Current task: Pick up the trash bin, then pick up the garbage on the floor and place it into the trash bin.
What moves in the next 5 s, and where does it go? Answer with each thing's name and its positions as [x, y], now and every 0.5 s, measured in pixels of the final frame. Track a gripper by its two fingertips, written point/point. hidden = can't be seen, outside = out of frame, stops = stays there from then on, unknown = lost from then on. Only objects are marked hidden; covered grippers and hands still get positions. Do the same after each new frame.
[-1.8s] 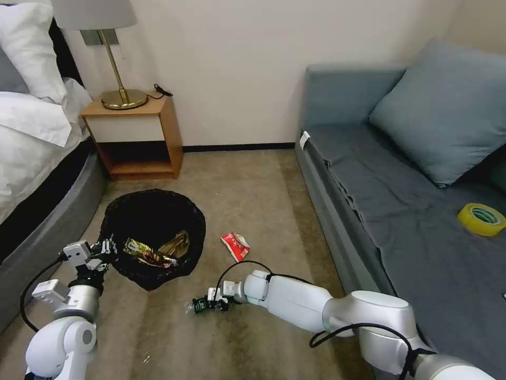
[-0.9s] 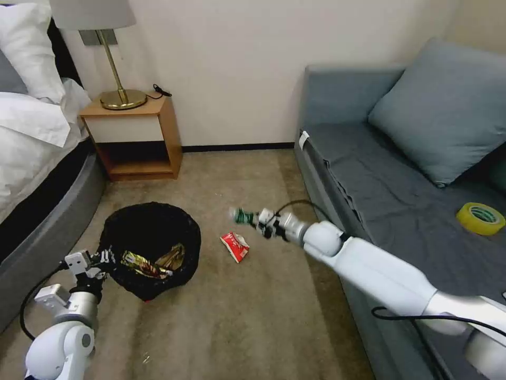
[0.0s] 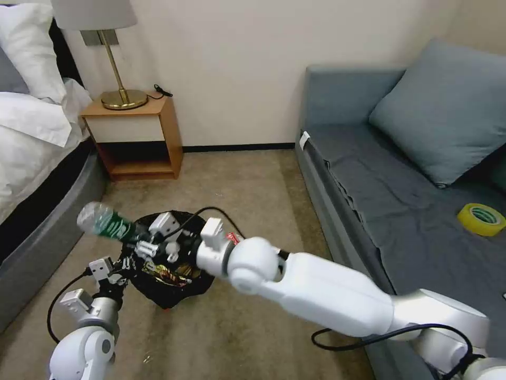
trash bin with black liner: [168, 259] [169, 257] [164, 256] [159, 255] [157, 255] [155, 254] [150, 253] [145, 253] [142, 254] stops
plastic bottle with green label: [115, 227] [133, 256] [141, 264] [149, 272] [152, 275] [151, 273] [147, 274] [142, 275] [139, 274] stops
red and white snack bag: [236, 247] [236, 247] [236, 247] [236, 247] [236, 247] [236, 247] [236, 247] [236, 247] [236, 247] [236, 253] [236, 262]
crumpled golden-brown wrapper: [187, 268] [188, 264] [185, 263] [182, 262] [181, 262] [179, 260] [175, 259] [171, 260] [168, 260] stops
robot's left gripper: [131, 249]/[133, 248] [129, 248]/[131, 247] [128, 247]/[130, 247] [123, 248]/[125, 248] [111, 246]/[113, 246] [113, 248]/[115, 247] [106, 250]/[108, 249] [100, 250]/[102, 249] [98, 251]/[100, 250] [95, 252]/[97, 251] [93, 251]/[95, 250]
robot's right gripper: [132, 230]/[125, 239] [150, 259]/[144, 267] [178, 244]/[160, 266] [249, 198]/[222, 219] [329, 209]/[293, 224] [327, 246]/[290, 258] [320, 250]/[282, 262] stops

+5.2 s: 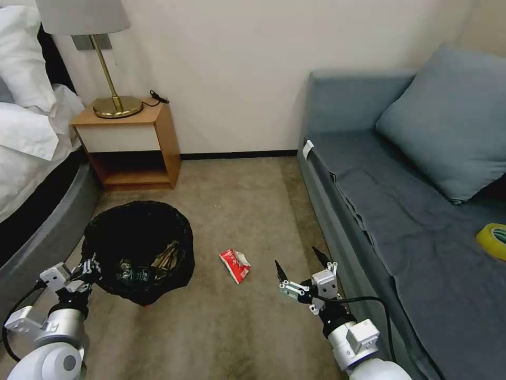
trash bin with black liner: [138, 253] [135, 254] [133, 255] [135, 261] [136, 265] [135, 264] [128, 266] [125, 267] [122, 268] [126, 267] [141, 266]
plastic bottle with green label: [135, 272] [132, 274] [129, 276] [131, 282] [132, 285] [130, 283] [125, 286] [122, 287] [120, 287] [123, 287] [138, 285]
red and white snack bag: [236, 265] [235, 280] [235, 295] [235, 299] [235, 299] [235, 299] [232, 299] [230, 300] [231, 298] [240, 283] [248, 240]
crumpled golden-brown wrapper: [164, 257] [162, 259] [159, 260] [161, 267] [161, 270] [160, 269] [154, 271] [151, 272] [149, 273] [152, 273] [166, 271]
robot's left gripper: [94, 250]/[96, 249] [90, 250]/[92, 249] [87, 253]/[89, 252] [91, 257]/[94, 256] [94, 258]/[96, 257] [92, 259]/[94, 258] [85, 261]/[88, 260] [82, 263]/[84, 262] [78, 264]/[80, 263] [81, 262]/[83, 262] [98, 259]/[100, 258]
robot's right gripper: [315, 250]/[278, 264] [311, 249]/[275, 263] [306, 249]/[271, 264] [288, 249]/[259, 269] [246, 253]/[226, 277] [243, 276]/[225, 296] [242, 287]/[227, 307] [247, 284]/[231, 304] [241, 290]/[234, 299] [241, 285]/[241, 285] [262, 237]/[262, 237]

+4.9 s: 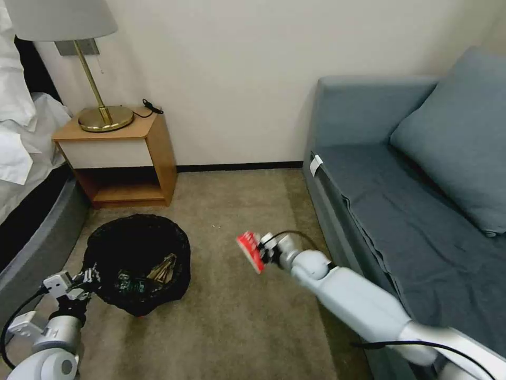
trash bin with black liner: [137, 264] [159, 272] [168, 274] [168, 276] [166, 278] [163, 280] [162, 287] [163, 284] stops
plastic bottle with green label: [134, 283] [154, 291] [165, 293] [165, 296] [162, 297] [160, 300] [159, 306] [159, 301] stops
red and white snack bag: [253, 251] [227, 196] [182, 216] [173, 255] [176, 265] [178, 274] [177, 282] stops
crumpled golden-brown wrapper: [162, 270] [181, 277] [192, 280] [192, 283] [189, 285] [186, 288] [185, 294] hidden hidden hidden hidden
robot's left gripper: [95, 259]/[97, 258] [116, 263]/[117, 262] [130, 268]/[131, 267] [129, 268]/[131, 267] [126, 266]/[128, 266] [125, 276]/[127, 275] [125, 285]/[127, 284] [116, 273]/[131, 268] [110, 247]/[147, 249] [131, 252]/[174, 253] [132, 255]/[175, 251]
robot's right gripper: [259, 247]/[259, 247] [250, 190]/[249, 190] [188, 222]/[188, 222] [178, 256]/[176, 258] [189, 243]/[175, 261] [264, 196]/[234, 219] [289, 193]/[254, 213] [318, 203]/[281, 221] [346, 213]/[304, 228] [359, 236]/[313, 243] [346, 240]/[303, 245]

